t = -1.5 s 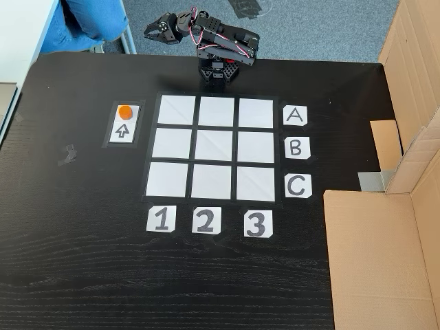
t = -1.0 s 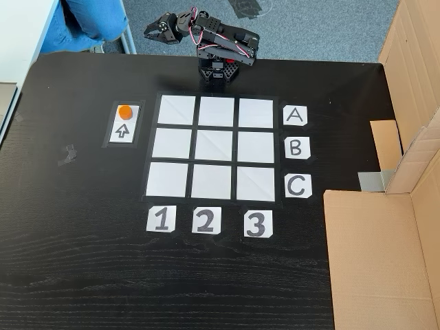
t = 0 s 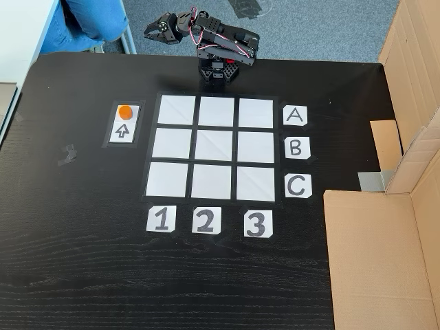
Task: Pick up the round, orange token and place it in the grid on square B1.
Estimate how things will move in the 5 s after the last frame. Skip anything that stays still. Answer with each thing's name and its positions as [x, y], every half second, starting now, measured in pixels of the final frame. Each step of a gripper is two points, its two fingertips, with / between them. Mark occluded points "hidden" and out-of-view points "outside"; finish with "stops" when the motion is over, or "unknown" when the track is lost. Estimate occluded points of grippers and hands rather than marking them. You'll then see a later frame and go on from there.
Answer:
round orange token: [125, 112] [125, 112] [125, 112] [125, 112] [125, 112] [125, 112] [125, 112] [125, 112] [123, 109] [121, 105] [119, 101]
gripper: [144, 36]/[144, 36] [144, 36]/[144, 36] [145, 38]/[145, 38] [144, 42]/[145, 30] [136, 61]/[131, 39] [125, 78]/[111, 56] [134, 95]/[116, 76] [133, 103]/[114, 85] [136, 109]/[116, 91] [135, 113]/[130, 107] [132, 108]/[127, 103]

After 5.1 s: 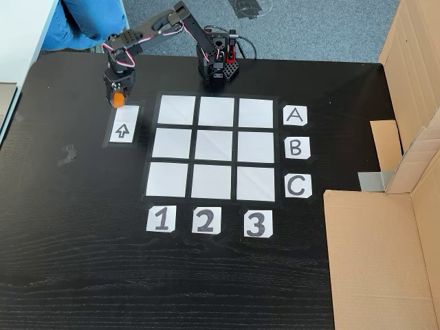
round orange token: [118, 100] [131, 99] [143, 98] [158, 111] [164, 122] [167, 133] [167, 135] stops
gripper: [127, 103]/[123, 98] [125, 86]/[119, 81] [153, 101]/[145, 97] [170, 111]/[162, 109] [175, 123]/[167, 121] [175, 130]/[168, 129] [177, 132]/[168, 131] [174, 130]/[151, 127] [144, 98]/[124, 83] [123, 20]/[124, 16] [143, 33]/[143, 33]

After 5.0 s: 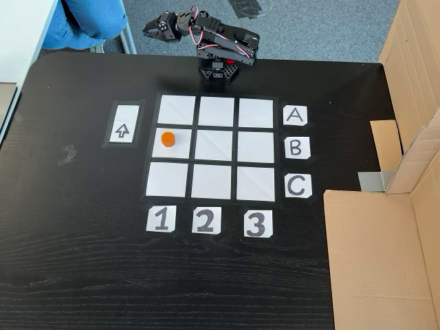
gripper: [143, 33]/[143, 33] [143, 33]/[143, 33] [143, 33]/[143, 33] [143, 33]/[143, 33] [143, 33]/[143, 33] [143, 33]/[143, 33] [143, 33]/[143, 33] [143, 33]/[143, 33] [143, 33]/[143, 33] [146, 37]/[146, 36] [150, 42]/[150, 41]

